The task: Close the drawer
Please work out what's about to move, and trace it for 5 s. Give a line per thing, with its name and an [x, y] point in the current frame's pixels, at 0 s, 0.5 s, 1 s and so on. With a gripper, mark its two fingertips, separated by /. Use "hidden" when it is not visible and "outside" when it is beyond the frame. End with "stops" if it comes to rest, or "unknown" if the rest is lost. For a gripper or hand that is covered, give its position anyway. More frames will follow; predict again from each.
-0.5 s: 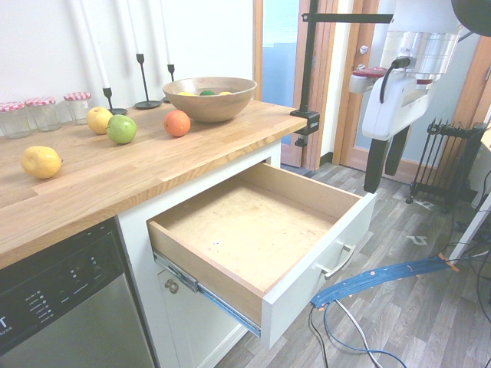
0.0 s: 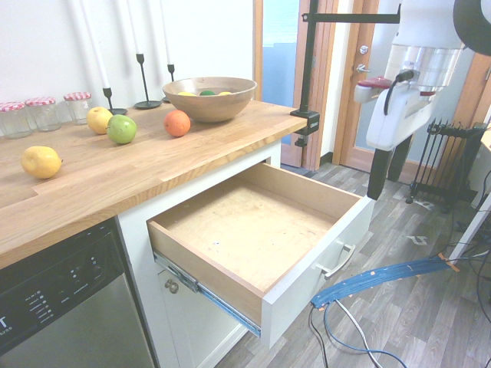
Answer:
wooden drawer with white front: [258, 236] [258, 236] [258, 236] [258, 236] [258, 236] [258, 236] [257, 236] [247, 230] [228, 221] [210, 213] [194, 205]
robot gripper: [373, 199]/[393, 180] [374, 241]/[392, 221] [375, 284]/[391, 262] [372, 298]/[385, 279] [368, 291]/[377, 279] [363, 285]/[369, 280] [351, 279]/[355, 276] [331, 270]/[334, 267] [304, 256]/[307, 254] [277, 243]/[280, 241] [252, 233]/[256, 231]

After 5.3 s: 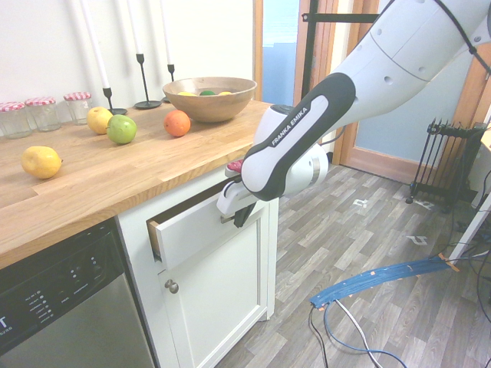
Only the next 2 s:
robot gripper: [238, 226]/[241, 225] [231, 225]/[234, 223] [232, 226]/[236, 224] [273, 226]/[276, 225] [323, 197]/[326, 195]

